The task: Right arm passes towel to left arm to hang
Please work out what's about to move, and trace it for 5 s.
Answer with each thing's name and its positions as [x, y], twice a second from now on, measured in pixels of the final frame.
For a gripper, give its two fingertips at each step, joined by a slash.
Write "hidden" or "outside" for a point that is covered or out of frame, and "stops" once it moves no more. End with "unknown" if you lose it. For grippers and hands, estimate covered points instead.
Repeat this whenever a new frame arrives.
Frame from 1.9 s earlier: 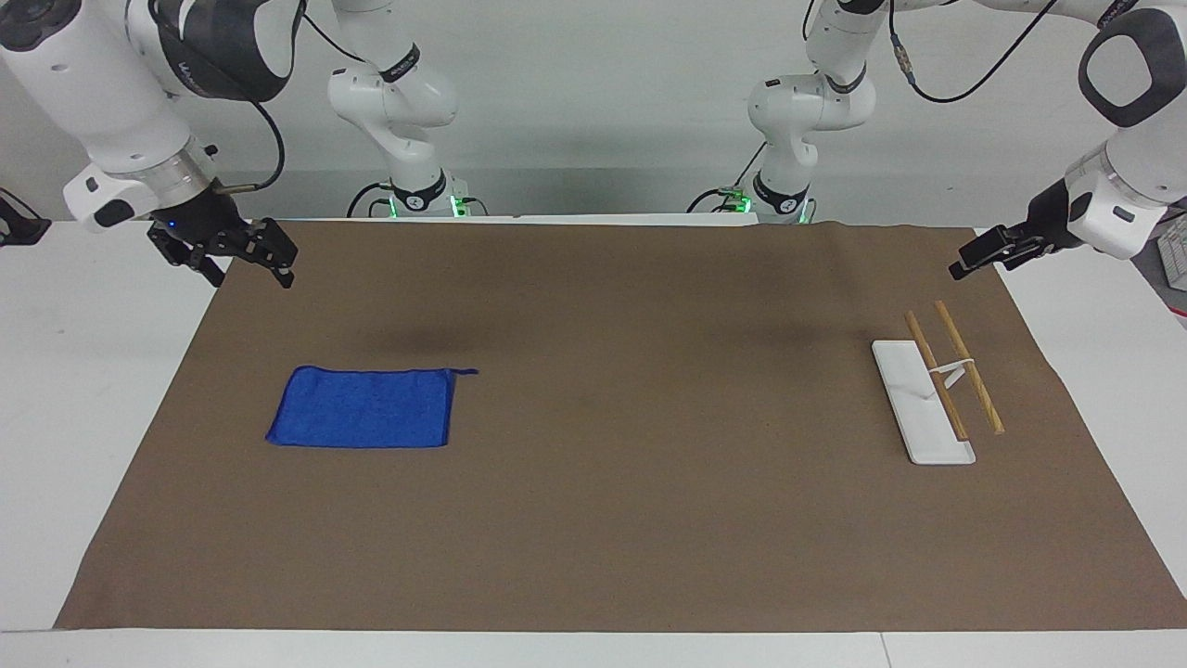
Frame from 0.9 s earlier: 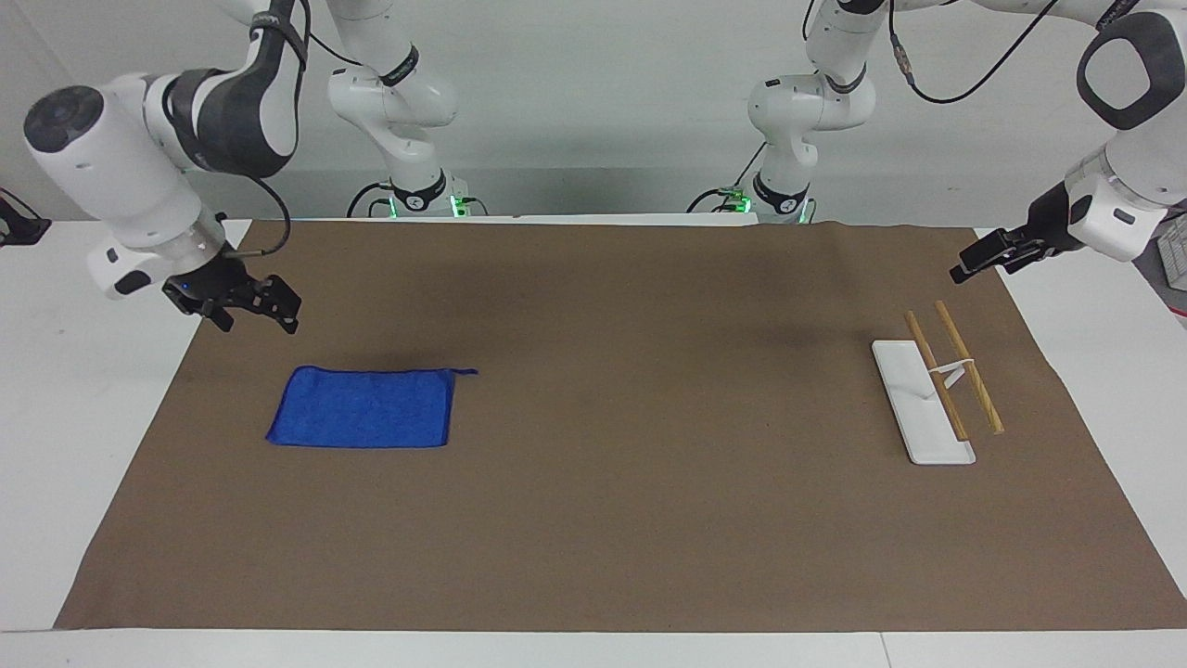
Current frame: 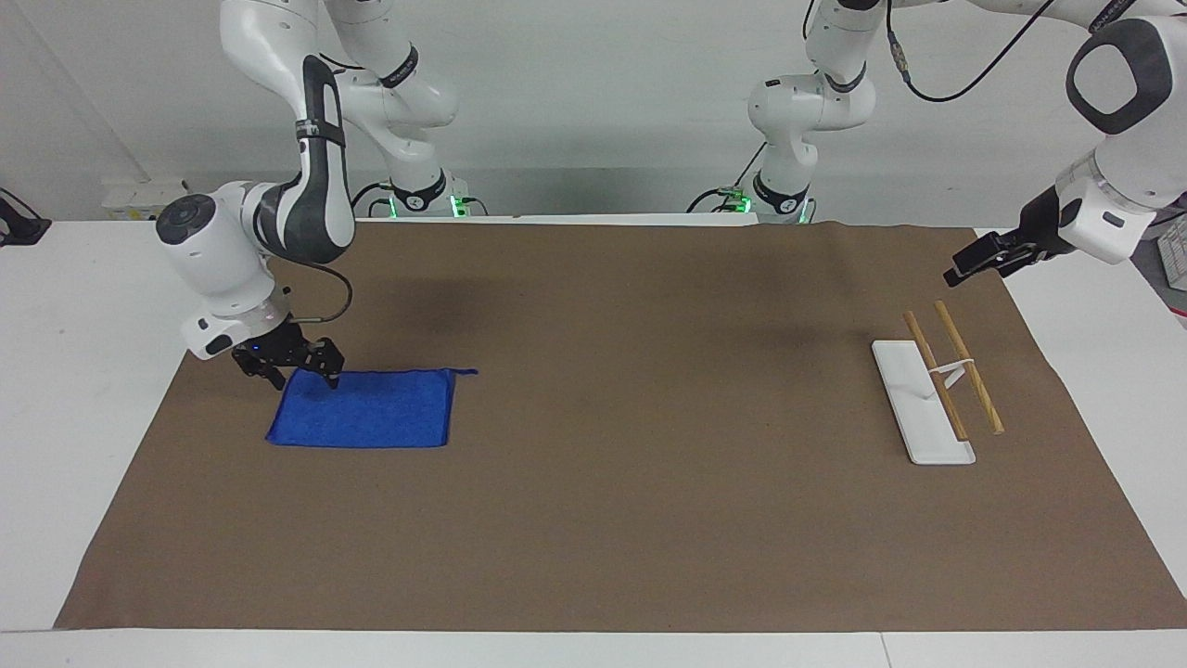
blue towel: [365, 406] [365, 406] [365, 406] [365, 406] [369, 406] [378, 404] [411, 389] [496, 340] [616, 290] [715, 256] [737, 253]
robot's left gripper: [951, 281]/[1000, 272] [947, 280]/[996, 271] [948, 275]/[997, 267] [948, 275]/[997, 267] [948, 275]/[997, 267] [950, 276]/[999, 268] [954, 282]/[999, 274] [956, 289]/[994, 273] [945, 320]/[952, 285] [907, 325]/[889, 280] [857, 315]/[838, 265]
robot's right gripper: [287, 396]/[337, 394] [299, 421]/[342, 416] [312, 424]/[343, 420] [315, 423]/[345, 419] [326, 422]/[332, 422] [330, 419]/[331, 419] [350, 376]/[352, 376] [452, 321]/[453, 321] [592, 260]/[593, 260] [713, 218]/[713, 218] [742, 216]/[742, 217]

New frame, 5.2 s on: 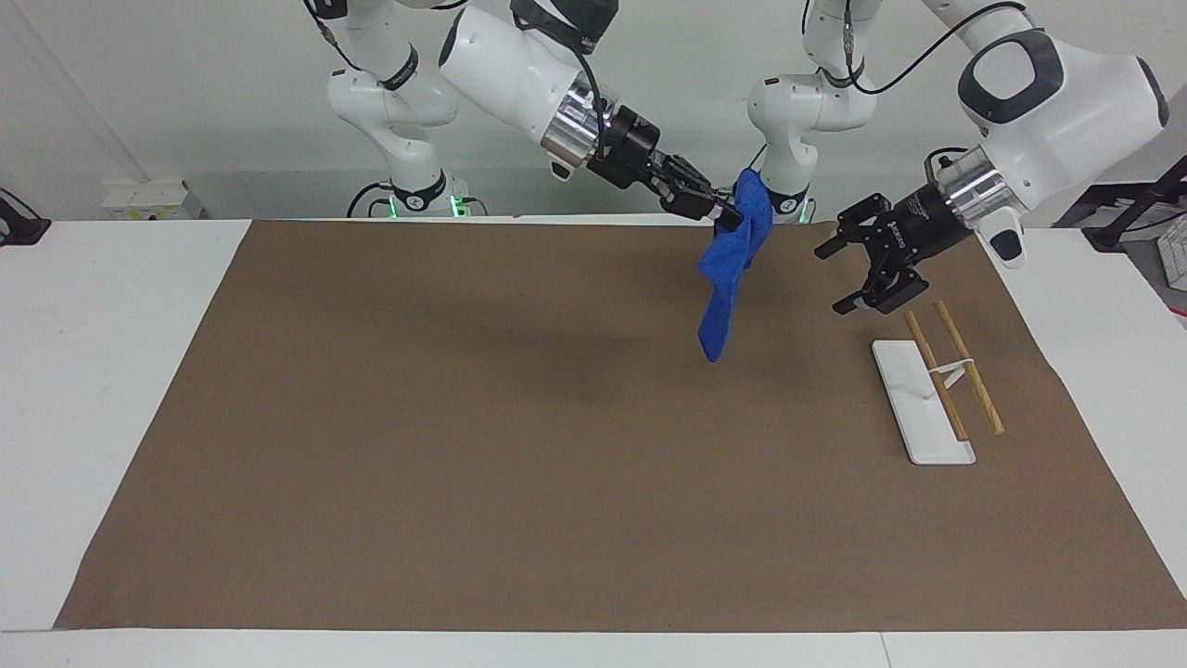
blue towel: [733, 258] [744, 285] [754, 291] [753, 291] [752, 291] [754, 292] [759, 293] [762, 294] [771, 295] [785, 297] [801, 323]
robot's left gripper: [840, 310]/[821, 259] [787, 302]/[776, 252] [779, 315]/[761, 267] [789, 330]/[764, 285] [774, 331]/[748, 287] [771, 334]/[748, 302] [775, 335]/[759, 314] [784, 341]/[773, 327] [790, 334]/[789, 333] [825, 335]/[824, 334] [834, 336]/[834, 335]
robot's right gripper: [742, 221]/[742, 222] [751, 254]/[752, 255] [757, 259]/[757, 260] [757, 259]/[758, 260] [758, 258]/[758, 259] [761, 254]/[762, 254] [763, 253]/[763, 253] [763, 253]/[763, 253] [763, 253]/[763, 253] [763, 252]/[763, 253] [756, 239]/[762, 260]

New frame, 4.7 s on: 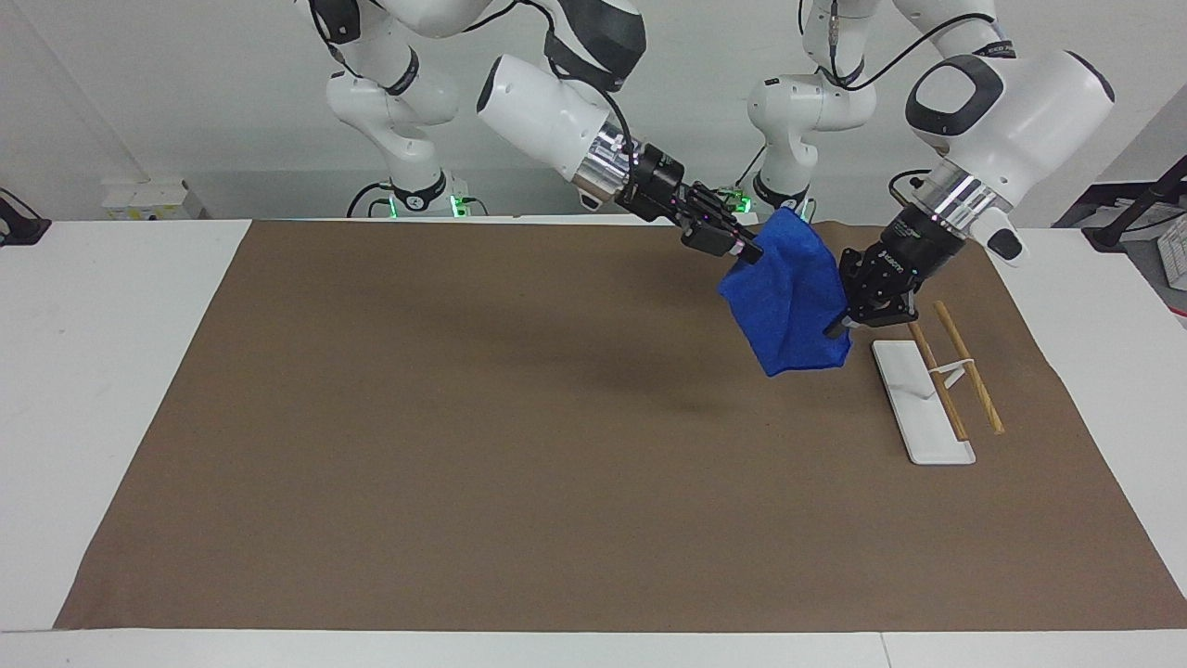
blue towel: [786, 297] [815, 344] [889, 367] [939, 389] [918, 393] [912, 387] [947, 379] [978, 379] [989, 383] [1000, 386] [1012, 386]
robot's left gripper: [829, 335]/[828, 334] [861, 338]/[860, 337] [951, 349]/[950, 348] [979, 372]/[978, 371] [953, 386]/[952, 385] [945, 381]/[944, 380] [1003, 369]/[1002, 368] [1038, 369]/[1037, 369] [1071, 373]/[1070, 372] [1086, 379]/[1085, 378] [1100, 378]/[1098, 377]
robot's right gripper: [762, 247]/[764, 257] [748, 235]/[760, 258] [688, 278]/[730, 279] [507, 321]/[563, 319] [336, 322]/[394, 325] [235, 302]/[300, 302] stops

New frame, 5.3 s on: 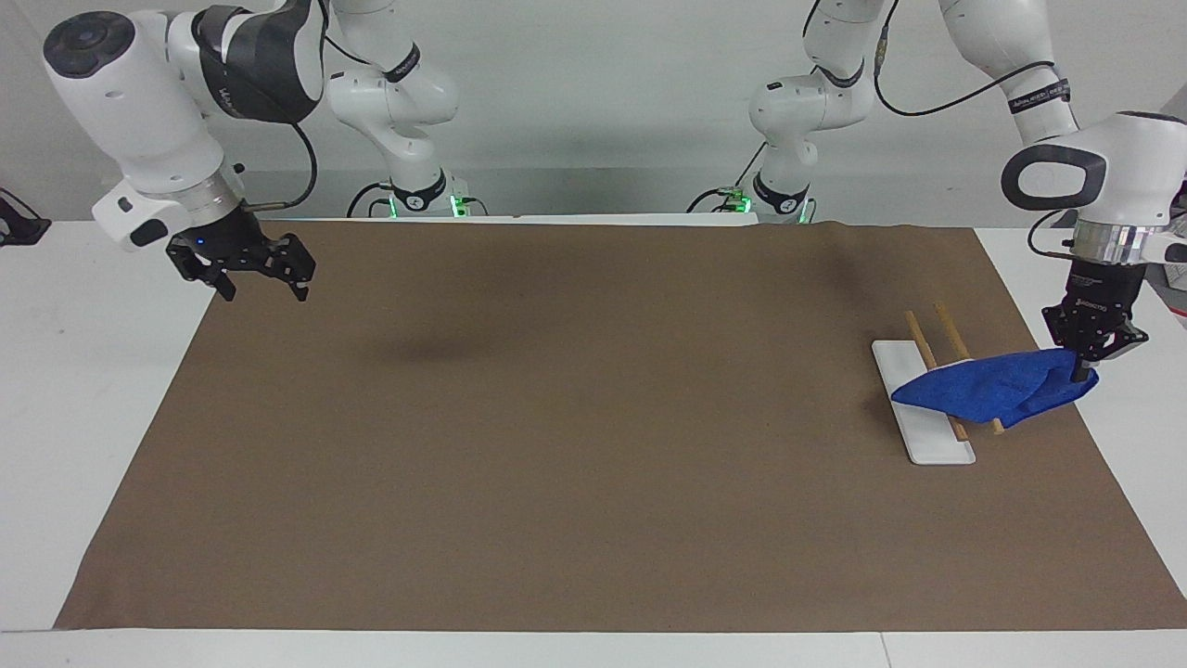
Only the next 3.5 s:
blue towel: [996, 386] [971, 386] [960, 389] stops
robot's left gripper: [1079, 381]/[1077, 380] [1042, 375]/[1032, 370] [1018, 365]/[1011, 360] [1025, 358]/[1013, 347] [1063, 339]/[1052, 308] [1021, 276]/[1044, 246] [937, 221]/[993, 211] [937, 219]/[995, 212]

